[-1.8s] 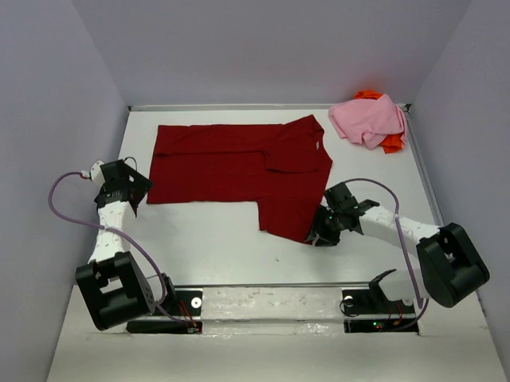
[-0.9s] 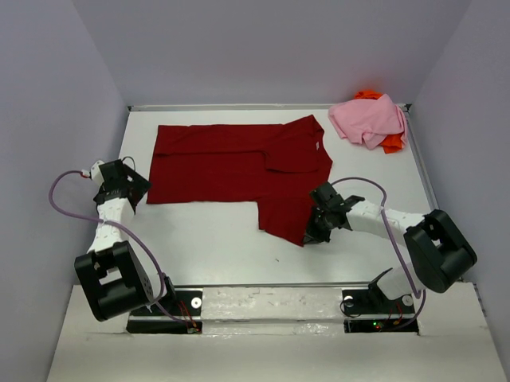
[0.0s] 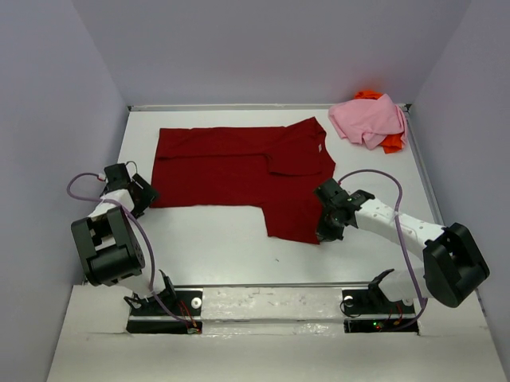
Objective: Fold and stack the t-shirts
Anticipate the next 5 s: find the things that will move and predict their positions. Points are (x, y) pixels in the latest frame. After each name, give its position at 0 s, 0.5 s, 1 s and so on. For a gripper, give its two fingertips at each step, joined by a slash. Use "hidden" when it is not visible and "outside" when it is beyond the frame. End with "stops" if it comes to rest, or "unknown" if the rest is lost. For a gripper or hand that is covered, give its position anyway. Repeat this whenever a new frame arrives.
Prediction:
dark red t-shirt: (250, 172) (250, 172) (250, 171) (247, 166) (243, 160) (242, 156) (242, 153) stops
robot's left gripper: (143, 212)/(157, 198) (150, 206)/(156, 200) (152, 203)/(152, 203) (146, 180)/(146, 180) (146, 176)/(146, 176) (145, 169)/(145, 169) (145, 163)/(145, 163) (147, 153)/(147, 153) (149, 150)/(149, 150) (149, 148)/(149, 148) (153, 148)/(153, 148)
robot's right gripper: (320, 240)/(320, 240) (319, 237)/(319, 237) (316, 223)/(316, 223) (321, 193)/(321, 193) (326, 178)/(326, 178) (327, 163)/(327, 163) (328, 150)/(328, 150) (332, 144)/(332, 144) (329, 132)/(329, 132) (329, 134)/(329, 134) (328, 138)/(328, 138)

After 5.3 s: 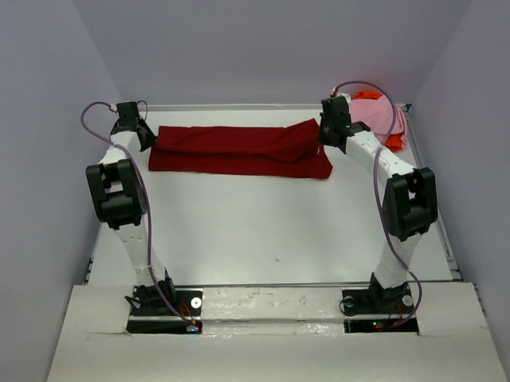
robot's left gripper: (152, 144)/(152, 144) (154, 147)/(154, 147) (153, 144)/(153, 144) (136, 127)/(156, 115) (161, 91)/(188, 86) (214, 142)/(238, 141) (205, 140)/(229, 137) (196, 136)/(220, 132) (194, 136)/(218, 132) (195, 139)/(219, 135) (197, 145)/(221, 141)
robot's right gripper: (326, 138)/(326, 138) (323, 138)/(323, 138) (320, 127)/(320, 127) (299, 97)/(321, 98) (296, 126)/(314, 130) (288, 144)/(302, 152) (283, 152)/(294, 159) (283, 153)/(294, 159) (288, 155)/(288, 155) (281, 132)/(281, 132) (269, 129)/(274, 130)

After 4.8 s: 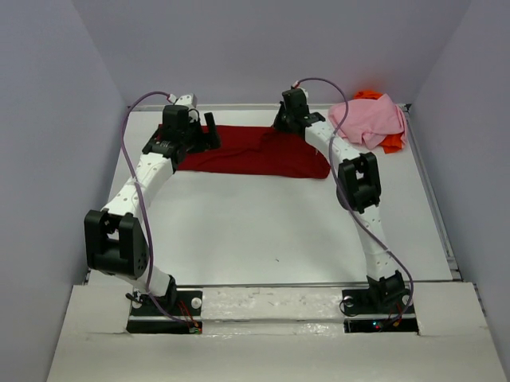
dark red t-shirt: (241, 149) (241, 149) (241, 149) (241, 149) (241, 149) (241, 149) (241, 149) (241, 149) (245, 150) (250, 157) (257, 171)
robot's left gripper: (197, 144)/(220, 140) (195, 144)/(219, 140) (148, 109)/(171, 104) (153, 134)/(176, 128) (162, 127)/(184, 132) (175, 124)/(192, 138) (175, 125)/(191, 141) (181, 140)/(196, 154) (178, 147)/(195, 157) (189, 166)/(210, 170) (212, 208)/(235, 207)
robot's right gripper: (275, 125)/(275, 125) (262, 113)/(284, 113) (303, 84)/(331, 84) (288, 155)/(310, 161) (286, 136)/(306, 148) (285, 140)/(303, 155) (283, 145)/(295, 165) (285, 144)/(296, 165) (289, 143)/(300, 164) (299, 145)/(311, 166) (291, 156)/(307, 173)

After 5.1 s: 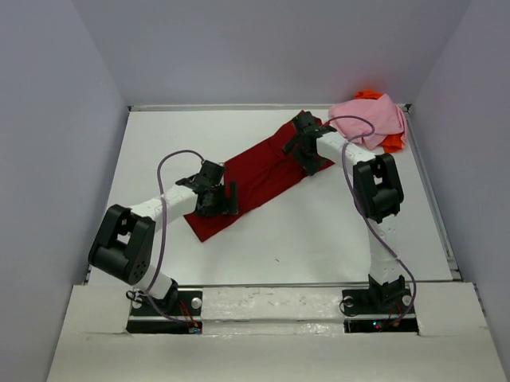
dark red t-shirt: (258, 174) (261, 173) (261, 176) (261, 176) (261, 176) (270, 179) (273, 184) stops
robot's left gripper: (211, 214)/(235, 212) (228, 229)/(251, 226) (247, 244)/(271, 243) (223, 205)/(249, 203) (224, 217)/(248, 220) (253, 224)/(277, 229) (271, 244)/(295, 245) (266, 247)/(290, 248) (260, 247)/(285, 250) (242, 153)/(272, 150) (182, 163)/(204, 154)
robot's right gripper: (289, 156)/(306, 171) (281, 146)/(301, 156) (274, 145)/(295, 149) (275, 101)/(300, 104) (271, 138)/(293, 141) (266, 134)/(287, 136) (254, 140)/(276, 138) (268, 139)/(290, 139) (267, 138)/(290, 138) (317, 45)/(352, 42) (309, 187)/(331, 186)

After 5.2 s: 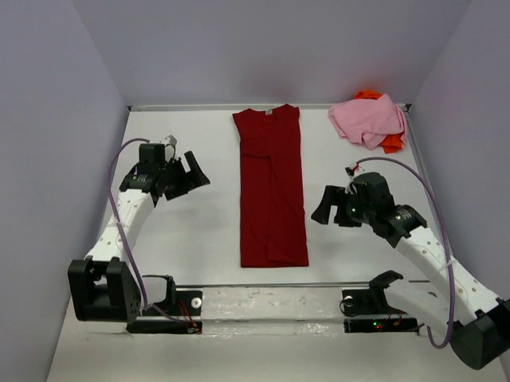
dark red t-shirt: (272, 186) (272, 186) (272, 186) (272, 186) (272, 186) (272, 186) (271, 183) (270, 171) (269, 161) (269, 158) (269, 156)
robot's left gripper: (189, 191)/(209, 182) (212, 237)/(228, 232) (233, 256)/(251, 251) (238, 260)/(254, 256) (240, 269)/(254, 266) (242, 265)/(252, 262) (245, 262)/(245, 262) (247, 217)/(247, 217) (240, 185)/(240, 185) (244, 175)/(244, 175) (242, 165)/(242, 165)
robot's right gripper: (311, 216)/(332, 218) (310, 249)/(327, 256) (310, 259)/(326, 266) (304, 263)/(318, 268) (302, 259)/(313, 263) (302, 259)/(309, 262) (306, 259)/(306, 259) (290, 220)/(290, 220) (296, 180)/(296, 180) (302, 174)/(302, 174) (297, 166)/(297, 166)

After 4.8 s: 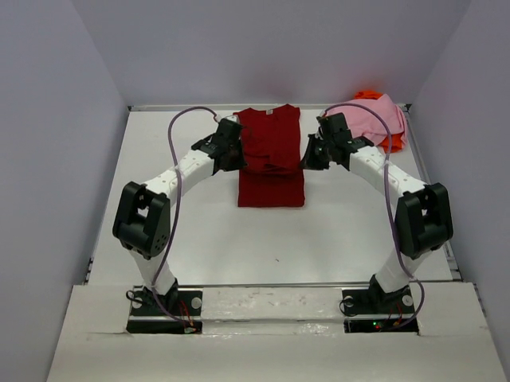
dark red t-shirt: (269, 156) (269, 155) (269, 154) (269, 154) (269, 154) (269, 154) (269, 154) (269, 154) (269, 154) (269, 154) (271, 176)
robot's left gripper: (242, 165)/(242, 165) (240, 169)/(240, 169) (243, 163)/(243, 163) (233, 153)/(250, 150) (212, 121)/(234, 117) (211, 189)/(233, 184) (229, 204)/(244, 200) (234, 203)/(245, 200) (239, 200)/(244, 199) (242, 201)/(242, 201) (244, 224)/(244, 224)
robot's right gripper: (300, 167)/(300, 167) (297, 164)/(297, 164) (297, 162)/(297, 162) (290, 145)/(300, 148) (296, 126)/(310, 128) (309, 194)/(322, 196) (301, 210)/(312, 213) (297, 200)/(306, 203) (298, 202)/(300, 202) (298, 204)/(298, 204) (304, 227)/(304, 227)

